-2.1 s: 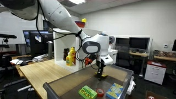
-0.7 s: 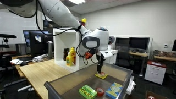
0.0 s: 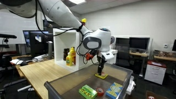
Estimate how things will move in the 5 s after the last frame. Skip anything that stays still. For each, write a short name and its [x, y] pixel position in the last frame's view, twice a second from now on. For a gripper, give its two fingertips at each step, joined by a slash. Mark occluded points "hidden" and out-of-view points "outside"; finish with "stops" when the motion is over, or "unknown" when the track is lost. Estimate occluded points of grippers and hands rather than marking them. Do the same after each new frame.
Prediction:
gripper: [100, 75]/[102, 68] [100, 79]/[103, 72] [98, 84]/[102, 76] [97, 86]/[100, 78] [95, 84]/[99, 77] [95, 84]/[98, 77] [96, 84]/[99, 77] [96, 83]/[99, 76] [96, 82]/[99, 75] [98, 83]/[101, 77] [98, 83]/[101, 76]

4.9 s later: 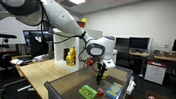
red tape roll: [100, 92] [100, 92] [100, 92] [100, 92] [100, 92] [100, 91] [99, 90] [99, 89] stops
flat yellow tin: [101, 75] [101, 75] [101, 75] [101, 75] [101, 75] [100, 74] [100, 73] [100, 72] stops
blue and yellow box: [115, 91] [115, 91] [115, 91] [115, 91] [114, 90] [114, 90] [113, 89] [113, 88] stops
gripper: [98, 83]/[101, 77] [98, 83]/[102, 76] [98, 85]/[101, 78] [98, 85]/[101, 78] [97, 84]/[100, 77] [97, 83]/[100, 77] [96, 81]/[99, 75] [97, 80]/[100, 74] [98, 76]/[101, 70] stops

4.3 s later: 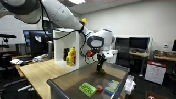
gripper: [98, 73]/[101, 68] [98, 74]/[101, 68] [98, 75]/[101, 70] [99, 76]/[101, 70] [99, 78]/[102, 72] [100, 81]/[103, 75] [102, 80]/[105, 74] [101, 81]/[104, 74] [100, 79]/[103, 72] stops

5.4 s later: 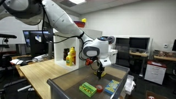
gripper: [100, 78]/[103, 71] [100, 78]/[103, 71] [99, 78]/[103, 71] [100, 77]/[103, 70] [101, 76]/[102, 72] [102, 73]/[102, 73] [104, 69]/[104, 68] [107, 73]/[108, 68] [107, 77]/[109, 69] [101, 84]/[104, 77] [97, 89]/[101, 82]

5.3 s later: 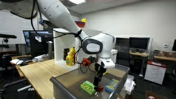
red tape roll: [100, 87] [100, 87] [100, 87] [100, 87] [100, 87] [100, 88] [102, 84] [104, 77] [106, 68] [108, 58] [107, 48]
gripper: [96, 89]/[99, 82] [96, 88]/[99, 81] [98, 88]/[101, 81] [99, 90]/[102, 83] [99, 92]/[101, 84] [99, 92]/[101, 86] [99, 91]/[101, 86] [103, 80]/[103, 76] [107, 71]/[107, 69] [108, 60]/[108, 59] [107, 50]/[107, 50]

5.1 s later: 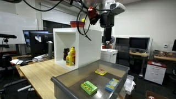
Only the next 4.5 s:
red tape roll: [107, 47] [104, 36] [101, 26] [94, 15] [87, 12] [79, 14] [74, 16] [70, 17] [70, 19] [72, 18]
gripper: [107, 48]/[107, 49] [106, 38]/[105, 39] [102, 26]/[101, 28] [95, 14]/[93, 16] [88, 11]/[87, 13] [81, 15]/[80, 16] [73, 16]/[72, 17] [71, 18]/[70, 19] [71, 20]/[69, 21] [73, 19]/[72, 20]

